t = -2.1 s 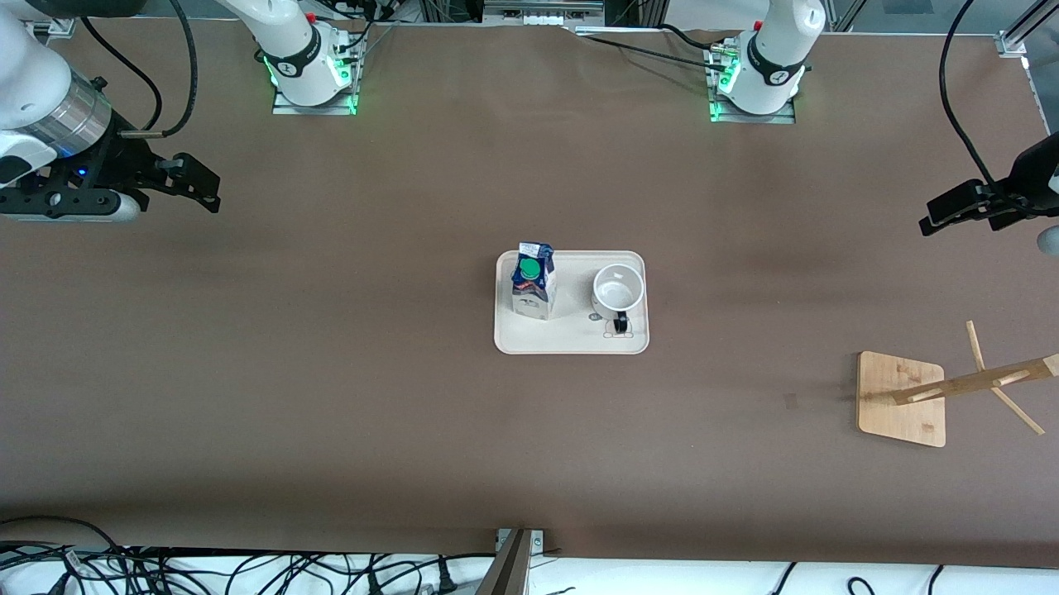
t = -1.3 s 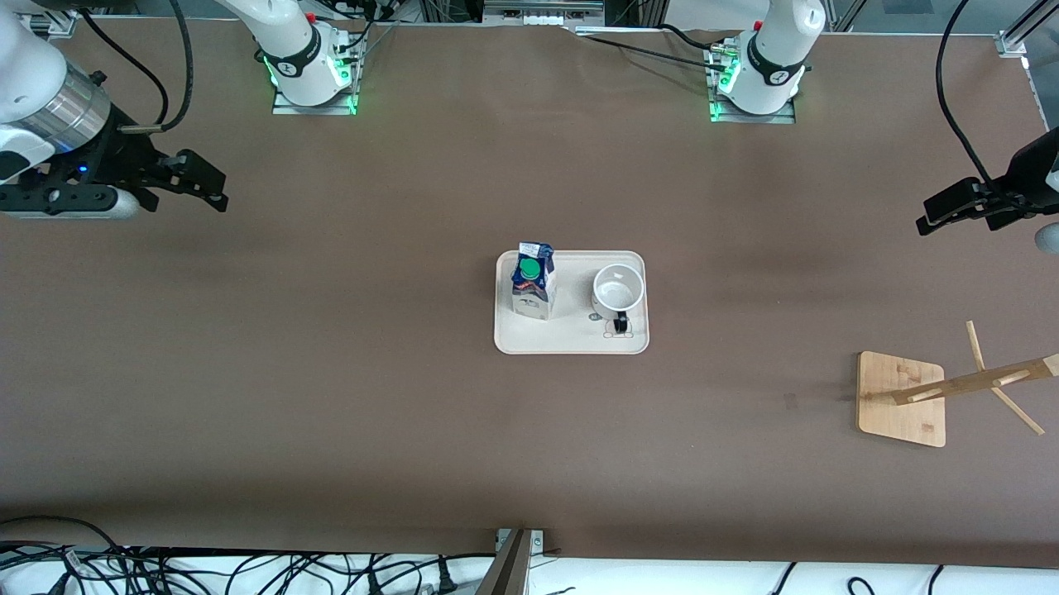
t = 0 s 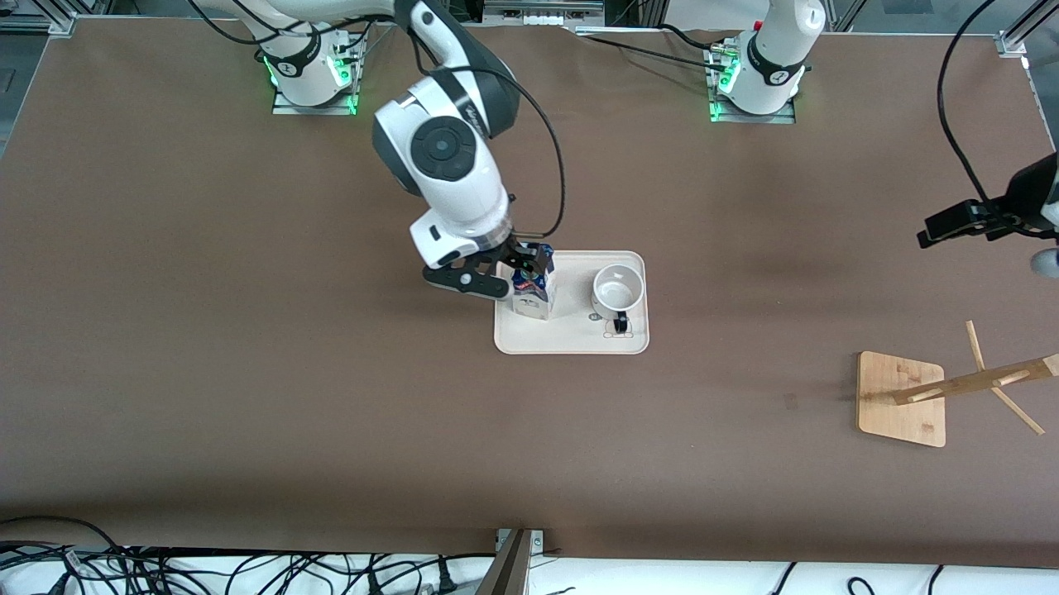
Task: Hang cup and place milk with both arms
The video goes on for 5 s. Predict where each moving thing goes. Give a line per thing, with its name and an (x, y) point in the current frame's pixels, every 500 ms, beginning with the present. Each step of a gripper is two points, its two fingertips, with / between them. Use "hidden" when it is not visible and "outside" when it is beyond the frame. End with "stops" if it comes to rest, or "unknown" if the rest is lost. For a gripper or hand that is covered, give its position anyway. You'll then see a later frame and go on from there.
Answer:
blue and white milk carton: (533, 281) (533, 281) (533, 281) (516, 286) (450, 293) (355, 297) (307, 297) (304, 288) stops
robot's left gripper: (922, 242)/(984, 235) (927, 243)/(989, 236) (927, 243)/(989, 236) (926, 244)/(987, 237) (897, 249)/(957, 244) (818, 246)/(877, 251) (701, 238)/(752, 255) (596, 248)/(640, 269) (572, 261)/(613, 278) (578, 270)/(618, 287) (584, 280)/(613, 291)
robot's right gripper: (479, 262)/(529, 273) (500, 268)/(547, 283) (504, 269)/(551, 282) (512, 279)/(534, 285) (424, 283)/(434, 284) (307, 304)/(318, 303) (292, 303)/(304, 302) (276, 303)/(309, 300) (252, 311)/(301, 308) (190, 294)/(250, 290) (151, 234)/(212, 232)

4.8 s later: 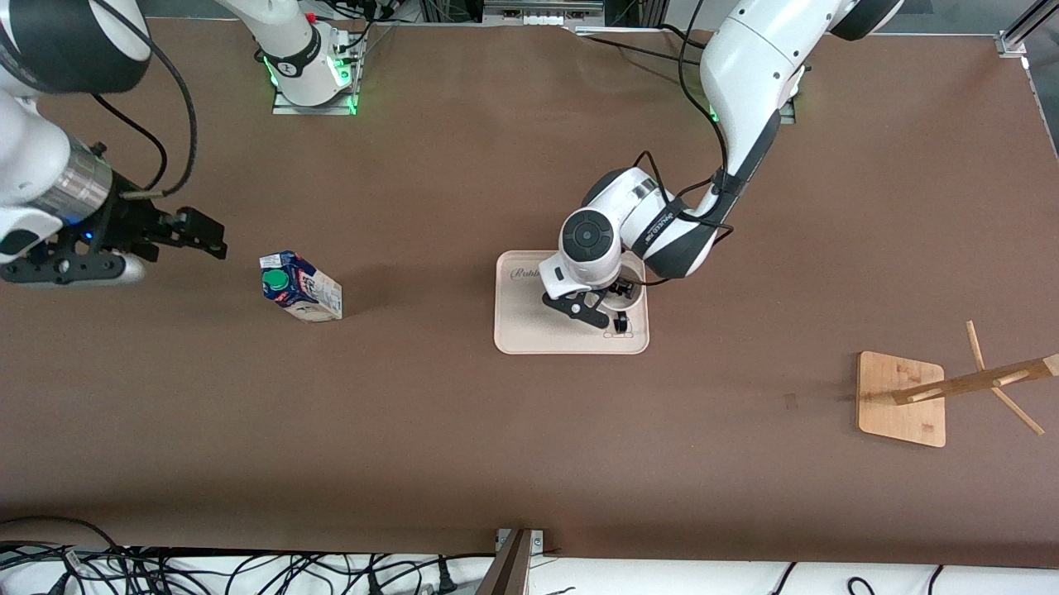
white smiley cup with black handle: (617, 293) (617, 293) (619, 306) (721, 330) (824, 354) (904, 362) (946, 358) (975, 355) (966, 359) (970, 384) (975, 392)
robot's left gripper: (579, 276)/(618, 291) (592, 285)/(601, 288) (593, 301)/(596, 302) (675, 340)/(678, 340) (799, 359)/(803, 359) (881, 352)/(885, 352) (920, 352)/(924, 351) (956, 349)/(959, 349) (951, 349)/(966, 350) (951, 310)/(1004, 315) (934, 256)/(999, 262)
robot's right gripper: (159, 256)/(221, 253) (139, 228)/(202, 227) (126, 231)/(190, 232) stops

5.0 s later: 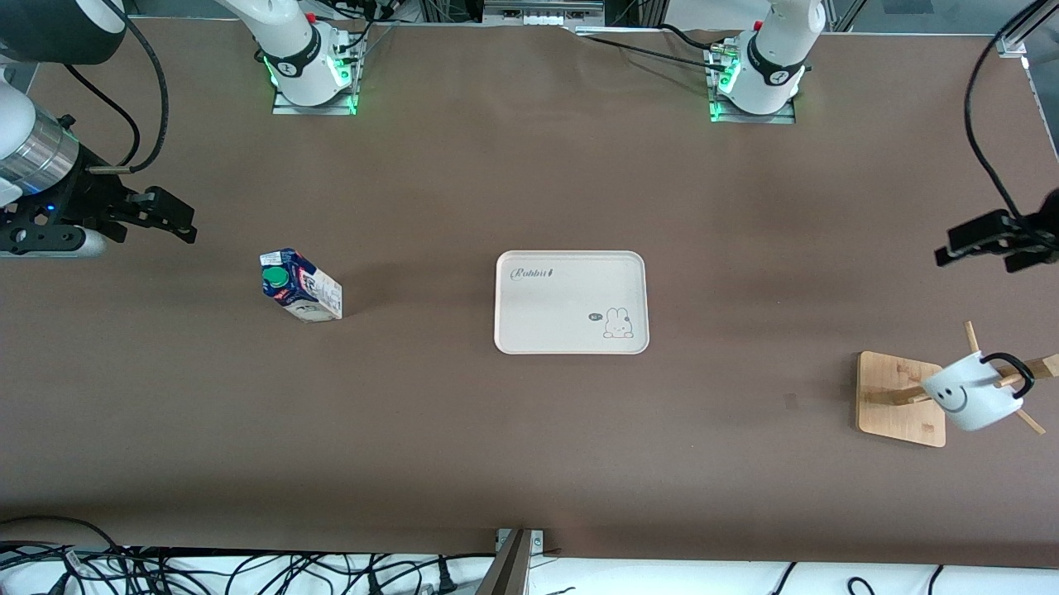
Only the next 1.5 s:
robot's left gripper: (941, 261)/(1006, 267) (925, 224)/(994, 231) (904, 215)/(978, 217) (937, 222)/(1001, 218)

